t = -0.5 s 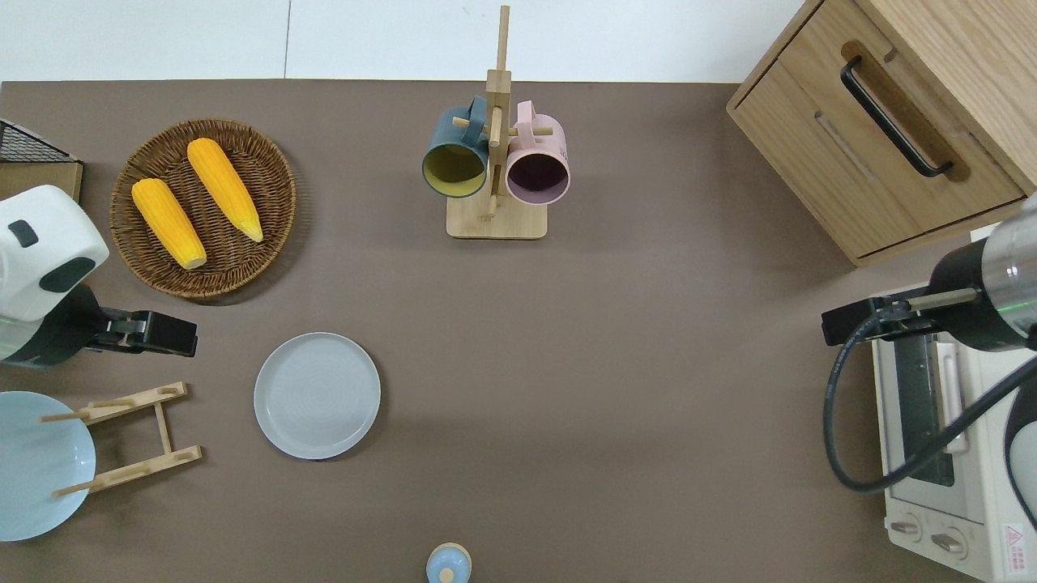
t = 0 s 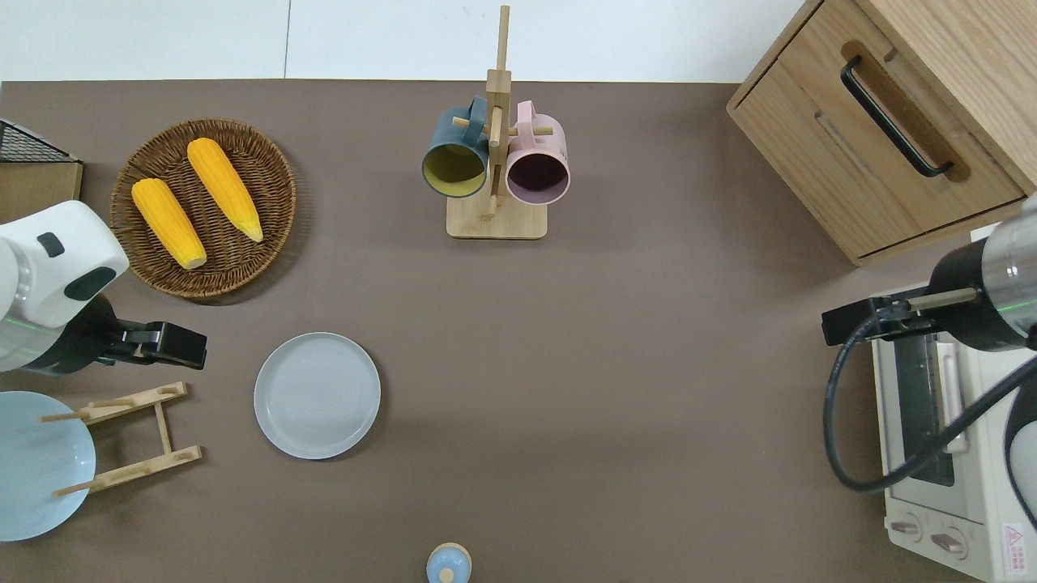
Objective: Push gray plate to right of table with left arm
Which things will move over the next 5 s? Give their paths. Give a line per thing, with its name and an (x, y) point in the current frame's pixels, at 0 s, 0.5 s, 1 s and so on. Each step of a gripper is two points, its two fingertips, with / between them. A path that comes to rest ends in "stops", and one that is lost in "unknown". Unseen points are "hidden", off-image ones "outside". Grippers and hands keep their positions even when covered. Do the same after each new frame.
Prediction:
gray plate: (318, 395) (318, 395) (318, 395) (318, 395) (318, 395) (318, 395) (318, 395) (318, 395) (321, 396) (347, 404) (402, 397)
robot's left gripper: (200, 359)/(117, 357) (208, 368)/(128, 366) (230, 369)/(157, 369) (252, 375)/(184, 375) (274, 396)/(214, 396) (284, 412)/(226, 412) (287, 410)/(230, 411) (275, 409)/(251, 409) (266, 406)/(261, 406) (292, 405)/(289, 405) (390, 393)/(387, 393)

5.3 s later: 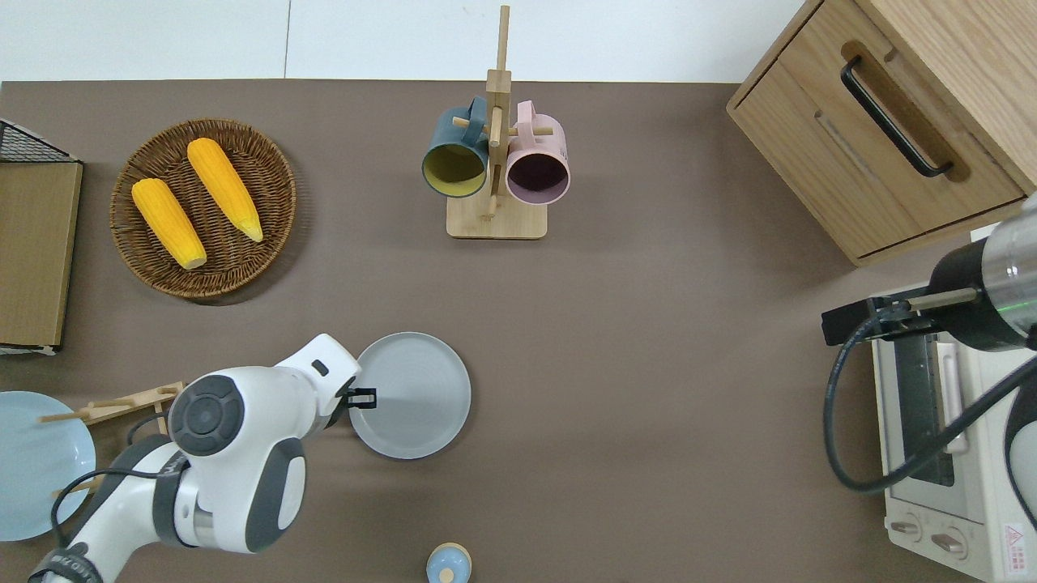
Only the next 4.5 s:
gray plate: (410, 395) (524, 388) (587, 383) (631, 383) (649, 384) stops
robot's left gripper: (434, 391)/(431, 391) (505, 390)/(503, 390) (554, 390)/(552, 390) (587, 393)/(585, 393) (594, 393)/(590, 394) (610, 392)/(567, 397) (580, 376)/(523, 382) (519, 368)/(456, 375) (390, 353)/(319, 360) (274, 334)/(195, 340)

